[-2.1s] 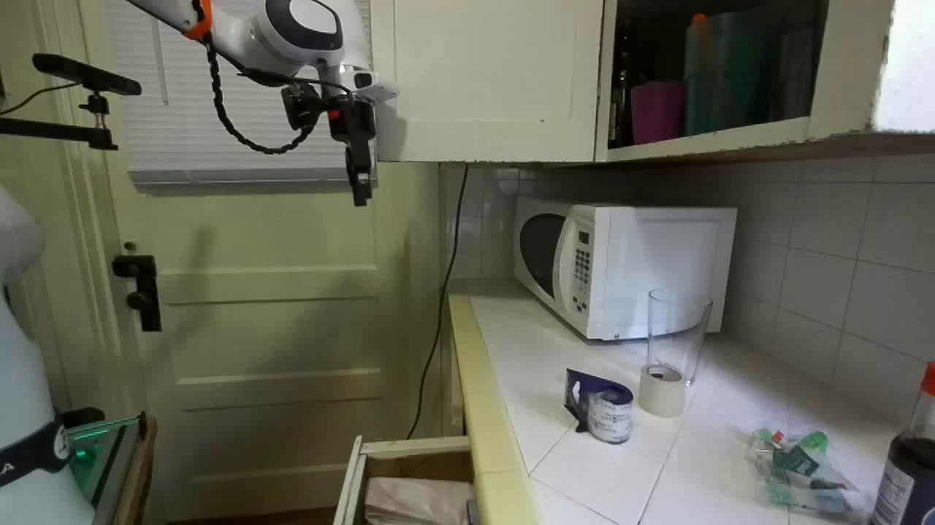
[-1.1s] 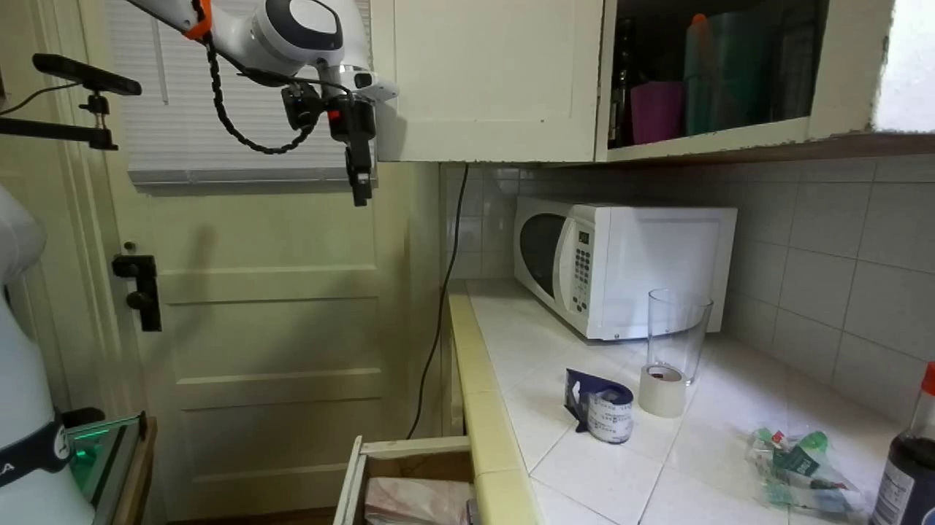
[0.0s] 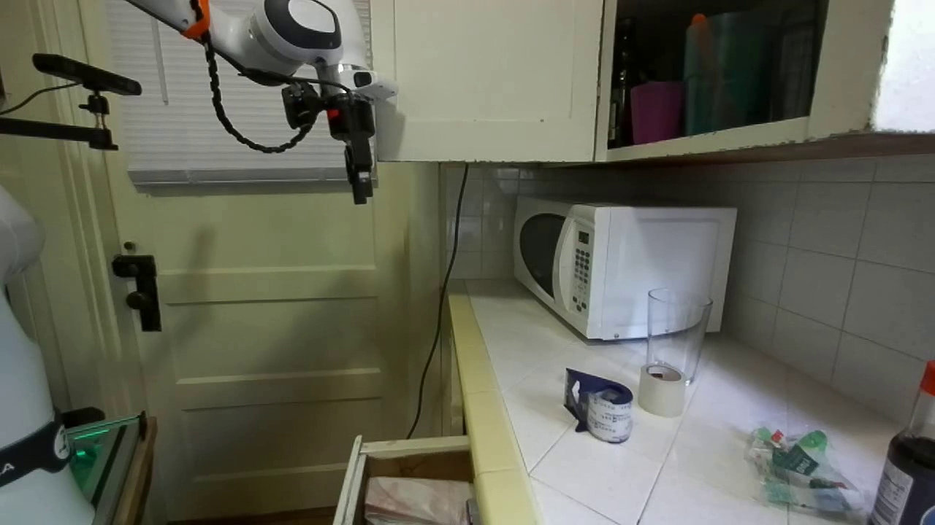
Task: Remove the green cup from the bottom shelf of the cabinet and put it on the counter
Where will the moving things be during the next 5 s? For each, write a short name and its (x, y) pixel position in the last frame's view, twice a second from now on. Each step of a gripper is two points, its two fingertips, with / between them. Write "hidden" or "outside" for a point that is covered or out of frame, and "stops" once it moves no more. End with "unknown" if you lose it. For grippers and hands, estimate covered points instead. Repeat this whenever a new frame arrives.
gripper: (368, 198)/(362, 205) (315, 191)/(306, 198) (276, 205)/(285, 214) (283, 211)/(310, 225) (332, 235)/(358, 241) (402, 257)/(403, 251) (416, 245)/(410, 244) (465, 237)/(440, 230) (555, 219)/(518, 202) (568, 201)/(534, 185) (607, 58)/(571, 59)

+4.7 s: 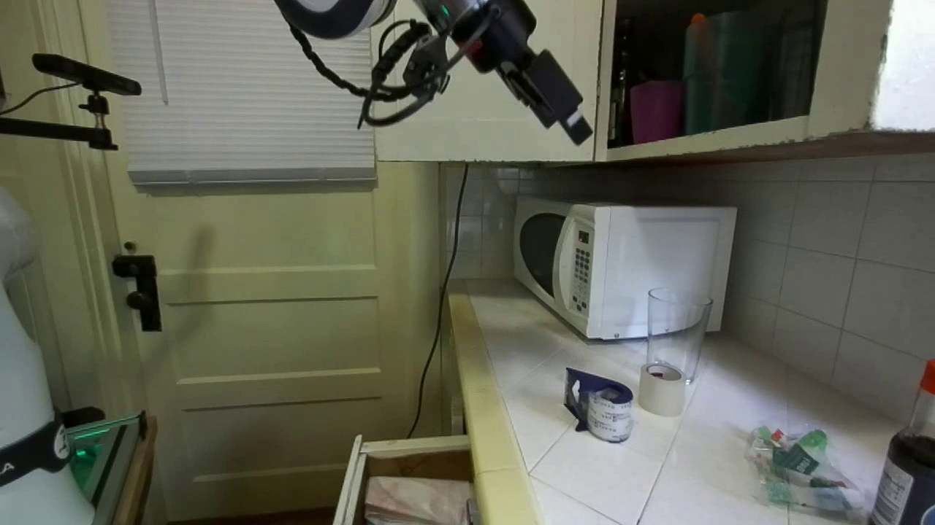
gripper: (584, 139)/(554, 126) (608, 51)/(568, 63) (618, 61)/(580, 89) (655, 92)/(617, 101) (663, 73)/(623, 91) (690, 100)/(649, 117) (735, 84)/(687, 105) (723, 103)/(676, 120) (721, 104)/(675, 120) (713, 121)/(669, 128) (733, 115)/(686, 123)

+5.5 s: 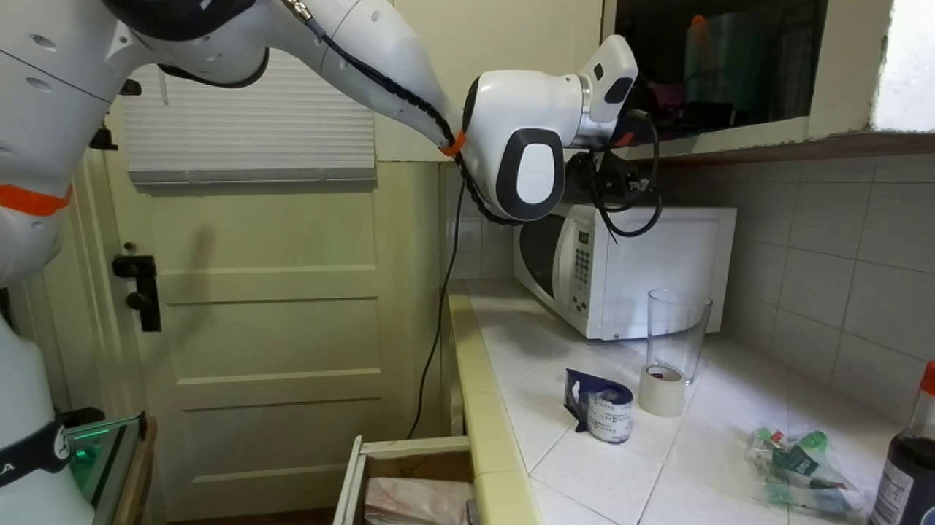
translucent green cup: (722, 73) (715, 73) (673, 69) (611, 54) (536, 123) (487, 274) (498, 309) (528, 387) (542, 389) (553, 387) (550, 396)
orange-handled spoon: (707, 70) (702, 71) (662, 69) (602, 52) (527, 125) (481, 270) (517, 314) (547, 394) (561, 394) (572, 390) (569, 396)
gripper: (742, 120)/(694, 126) (741, 126)/(703, 130) (704, 121)/(671, 127) (650, 100)/(633, 106) (542, 191)/(551, 183) (469, 371)/(500, 340) (477, 383)/(505, 352) (499, 473)/(528, 434) (535, 474)/(552, 439) (544, 459)/(552, 429) (544, 472)/(550, 439)

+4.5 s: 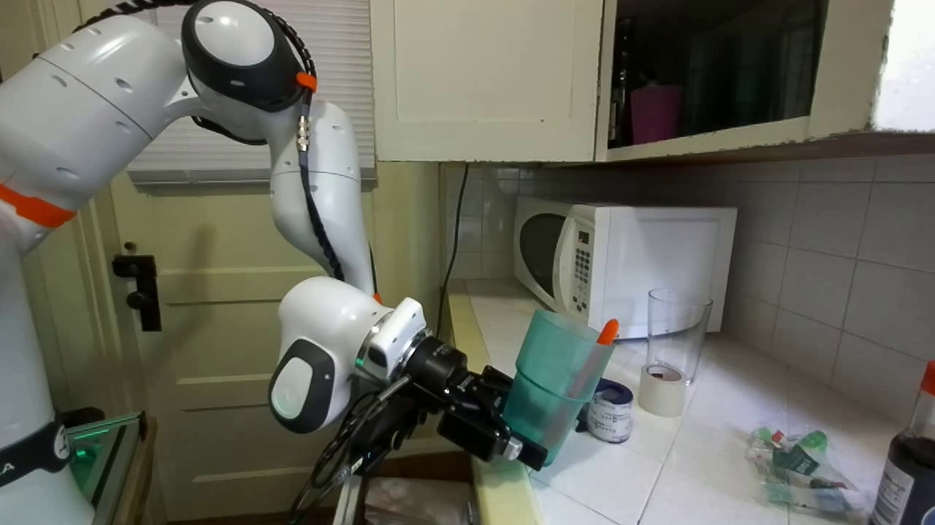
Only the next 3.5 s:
translucent green cup: (554, 386) (550, 395) (547, 404) (558, 417) (572, 430) (585, 444) (644, 481) (716, 512)
orange-handled spoon: (573, 389) (569, 396) (566, 402) (575, 412) (586, 424) (597, 435) (654, 486) hidden
gripper: (545, 457)/(552, 427) (543, 472)/(549, 439) (543, 483)/(548, 440) (520, 502)/(534, 454) (482, 507)/(505, 449) (547, 466)/(538, 420) (578, 439)/(556, 420) (587, 349)/(561, 378)

